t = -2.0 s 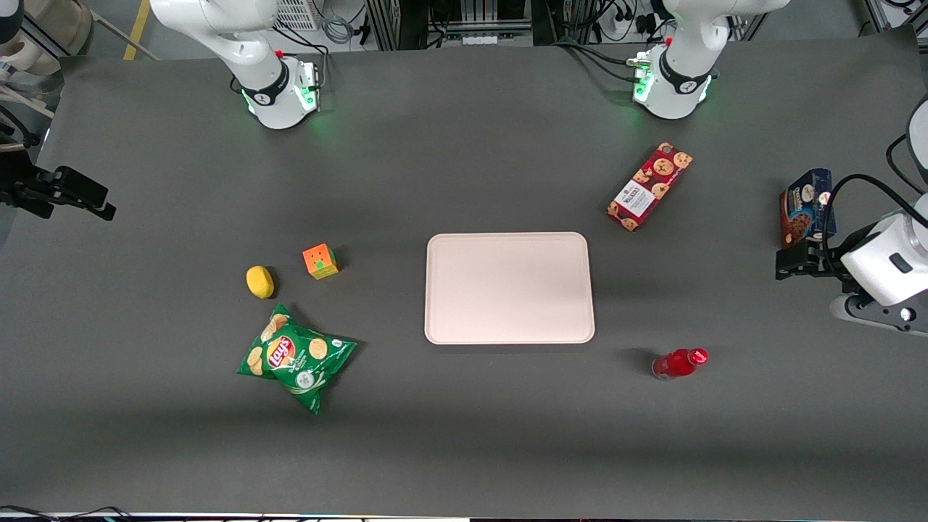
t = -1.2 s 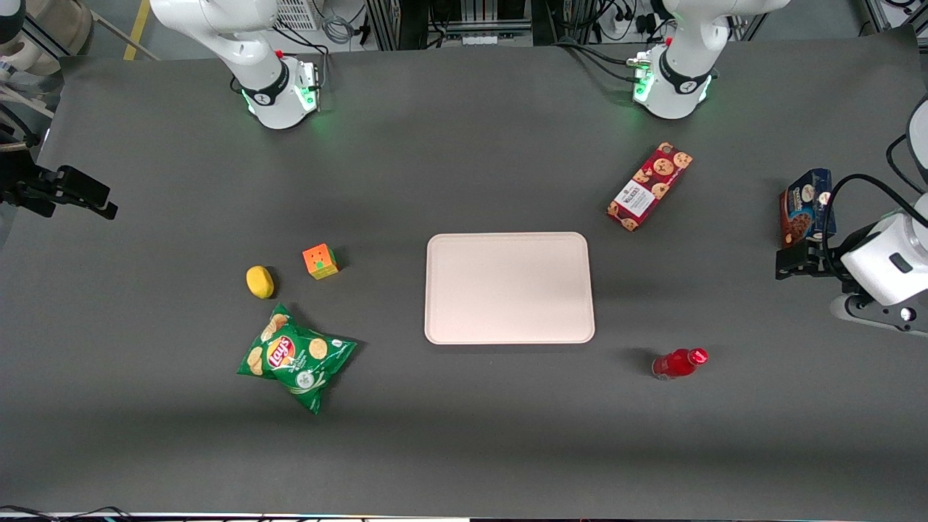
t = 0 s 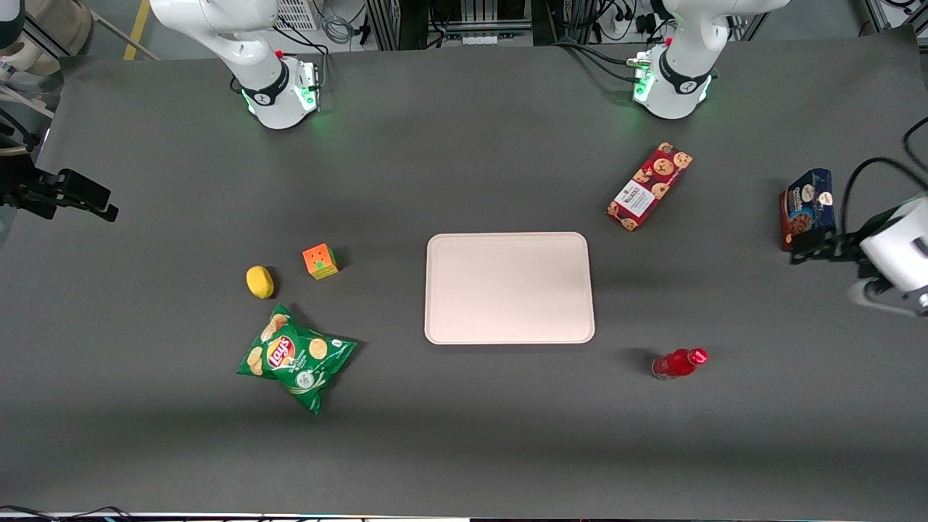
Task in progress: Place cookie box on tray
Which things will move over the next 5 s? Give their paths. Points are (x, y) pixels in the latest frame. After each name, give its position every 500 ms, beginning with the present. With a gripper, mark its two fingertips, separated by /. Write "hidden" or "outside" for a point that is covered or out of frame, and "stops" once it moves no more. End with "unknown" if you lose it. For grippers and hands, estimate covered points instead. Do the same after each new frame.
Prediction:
right gripper: (792, 262)/(795, 238) (891, 219)/(901, 193) (854, 202)/(863, 178) (822, 200)/(830, 177) (848, 200)/(854, 177) (821, 196)/(827, 175) (805, 199)/(809, 177) (801, 201)/(804, 179) (798, 204)/(799, 183) (802, 202)/(800, 187) (814, 202)/(811, 188)

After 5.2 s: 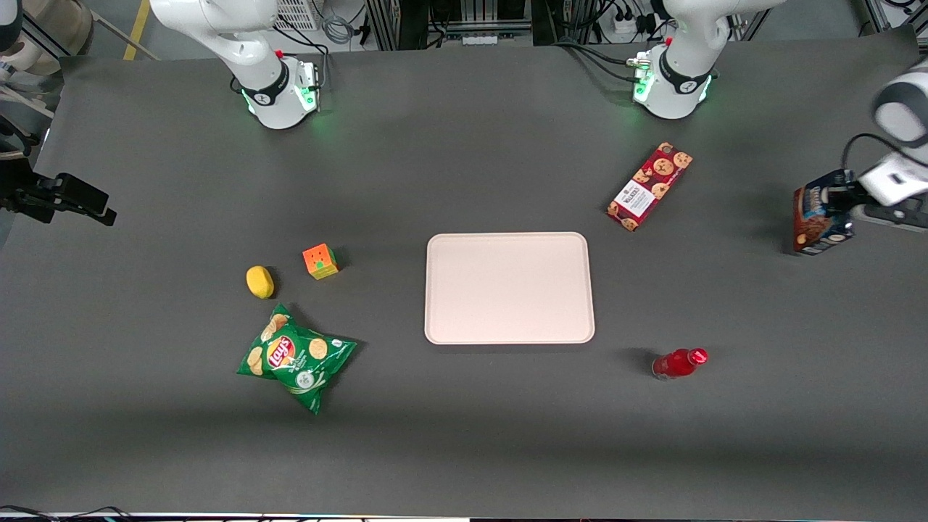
blue cookie box: (822, 212) (906, 211) (896, 203) (772, 198) (636, 201) (571, 245) (563, 269) (560, 278) stops
right gripper: (822, 202)/(819, 188) outside (905, 196)/(899, 174) (781, 195)/(773, 174) (631, 194)/(639, 179) (560, 238)/(578, 230) (552, 264)/(572, 261) (549, 274)/(570, 271) (545, 280)/(567, 277) stops

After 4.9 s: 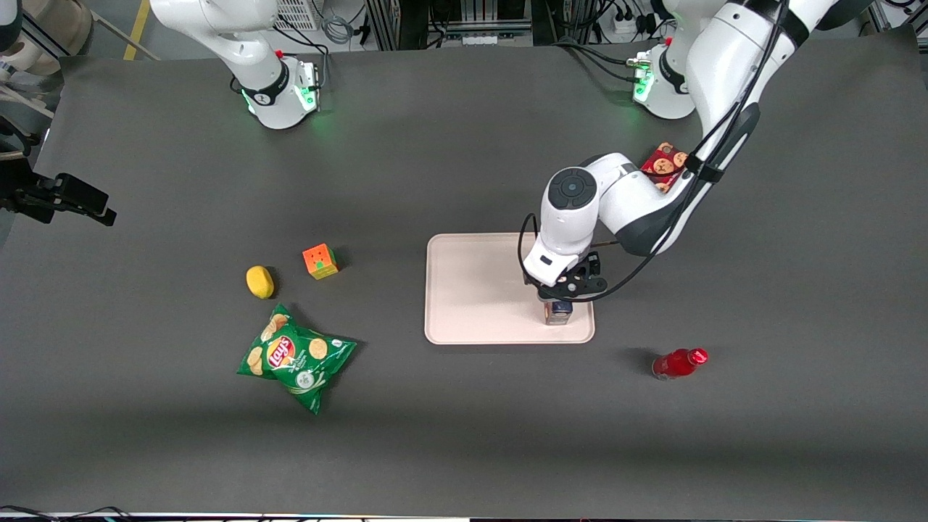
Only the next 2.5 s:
right gripper: (539, 280)/(573, 277) (535, 277)/(574, 273) (563, 235)/(604, 230) (649, 194)/(670, 182) (731, 194)/(727, 170) (728, 193)/(725, 168)

